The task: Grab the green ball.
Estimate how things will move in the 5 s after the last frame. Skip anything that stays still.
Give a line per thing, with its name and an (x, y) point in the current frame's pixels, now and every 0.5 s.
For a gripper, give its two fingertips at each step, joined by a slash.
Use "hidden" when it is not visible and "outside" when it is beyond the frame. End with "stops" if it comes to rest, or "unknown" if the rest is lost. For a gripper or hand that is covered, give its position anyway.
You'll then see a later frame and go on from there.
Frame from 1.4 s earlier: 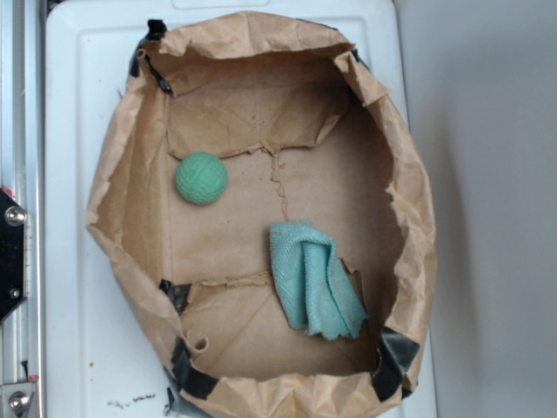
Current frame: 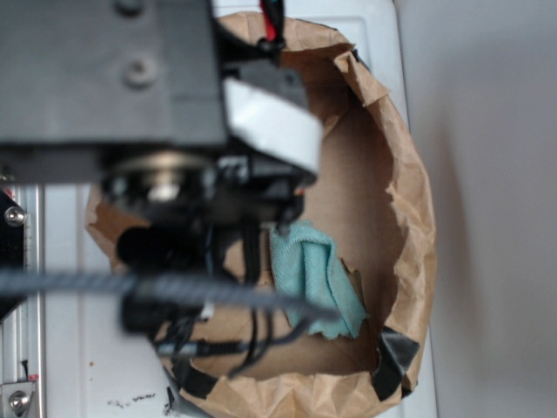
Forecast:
green ball: hidden (201, 179) (201, 179) (201, 179) (201, 179) (201, 179) (201, 179) (192, 178) (195, 176) (201, 173) (217, 185)
robot's right gripper: (237, 124)/(236, 238) (277, 78)/(275, 177) (271, 98)/(262, 186) (279, 98)/(269, 184) (279, 98)/(269, 184) (287, 87)/(276, 167) (254, 91)/(239, 164) (227, 97)/(208, 166) (224, 111)/(216, 152) (235, 120)/(232, 152) (247, 109)/(246, 140)

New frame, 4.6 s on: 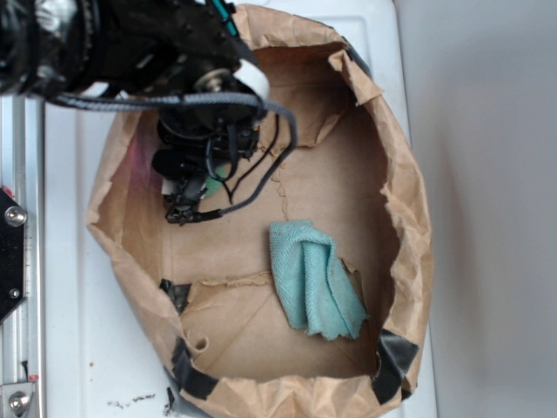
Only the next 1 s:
green ball: (202, 172) (221, 188) (240, 203)
robot's right gripper: (236, 119)/(233, 150) (250, 105)/(249, 136) (262, 125)/(263, 162)

